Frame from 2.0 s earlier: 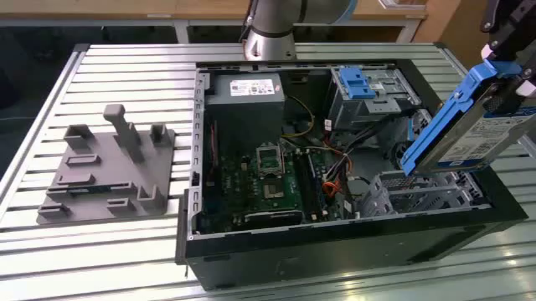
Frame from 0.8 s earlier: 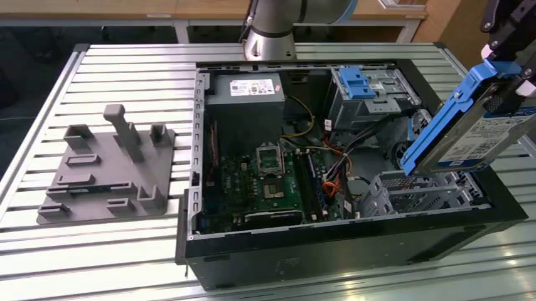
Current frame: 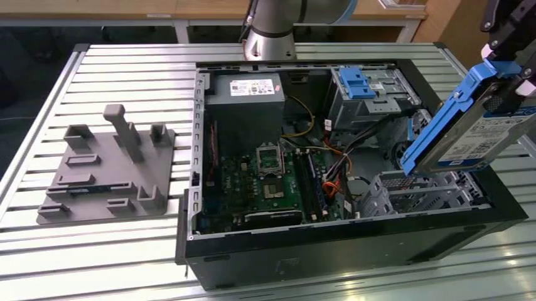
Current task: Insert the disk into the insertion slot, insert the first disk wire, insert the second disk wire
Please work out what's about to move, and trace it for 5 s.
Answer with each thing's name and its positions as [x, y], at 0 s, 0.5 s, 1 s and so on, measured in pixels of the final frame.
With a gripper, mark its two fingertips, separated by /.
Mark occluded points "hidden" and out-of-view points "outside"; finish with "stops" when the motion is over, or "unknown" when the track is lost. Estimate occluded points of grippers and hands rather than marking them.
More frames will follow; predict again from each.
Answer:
hard disk in blue caddy: [480, 122] [478, 119] [476, 117] [476, 115] [475, 114] [475, 114] [475, 115] [473, 117] [472, 120] [469, 123] [468, 126]
gripper: [475, 87]/[492, 106] [473, 85]/[490, 105] [471, 82]/[487, 102] [470, 80]/[485, 100] [470, 80]/[485, 100] [471, 81]/[486, 101] [471, 82]/[486, 102] [469, 85]/[484, 105] [466, 89]/[481, 109] [462, 94]/[477, 113] [459, 98]/[473, 117]

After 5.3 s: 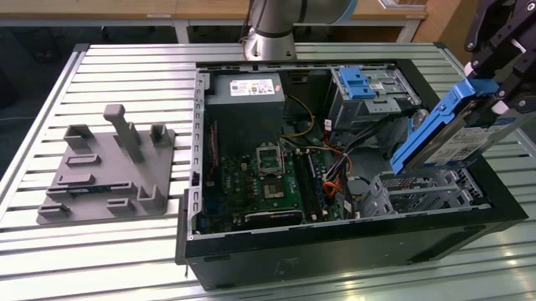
hard disk in blue caddy: [466, 128] [465, 130] [464, 132] [463, 134] [462, 135] [461, 137] [460, 139] [458, 141] [456, 144] [454, 147] [452, 149]
gripper: [458, 100]/[471, 119] [456, 103]/[469, 122] [454, 105]/[468, 125] [452, 108]/[466, 127] [451, 110]/[464, 129] [450, 112]/[462, 132] [448, 115]/[461, 134] [446, 117]/[459, 136] [444, 120]/[457, 139] [443, 122]/[455, 141] [441, 125]/[452, 144]

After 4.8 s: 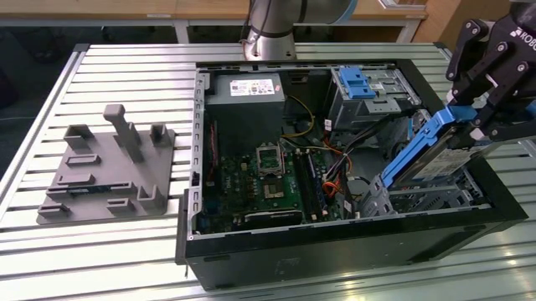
hard disk in blue caddy: [453, 148] [450, 152] [447, 155] [443, 159] [439, 162] [436, 166] [431, 170] [422, 179] [412, 189] [402, 199] [402, 199]
gripper: [441, 124]/[453, 143] [439, 128]/[450, 147] [435, 132]/[447, 151] [431, 137]/[442, 156] [428, 142]/[438, 161] [424, 147]/[434, 166] [421, 151]/[430, 170] [419, 149]/[432, 173] stops

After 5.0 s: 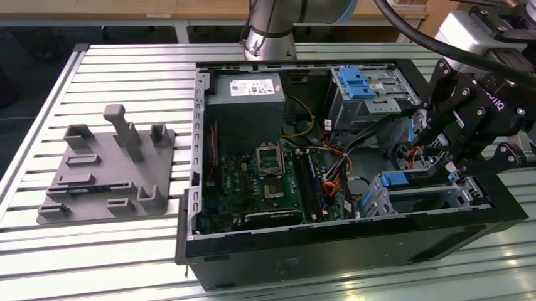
gripper: [418, 147]/[433, 175] [418, 146]/[433, 174] [414, 138]/[428, 164] [413, 133]/[427, 158] [416, 138]/[432, 161] [421, 142]/[438, 164] [425, 142]/[443, 163] [426, 142]/[443, 162] [429, 143]/[447, 162] [433, 141]/[451, 160] [430, 135]/[447, 153]

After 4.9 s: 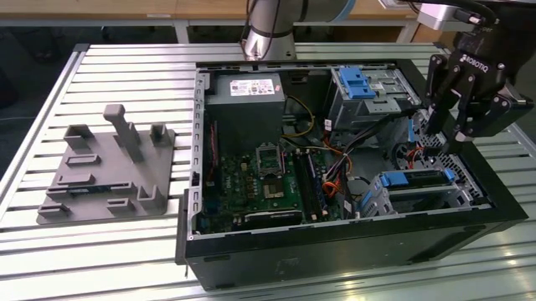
gripper: [431, 136]/[448, 154] [429, 134]/[446, 151] [429, 136]/[444, 153] [428, 140]/[440, 153] [428, 141]/[440, 154] [428, 142]/[439, 155] [429, 145]/[438, 155] [429, 147]/[438, 157] [429, 149]/[437, 159] [430, 152]/[435, 158] [431, 154]/[433, 157]

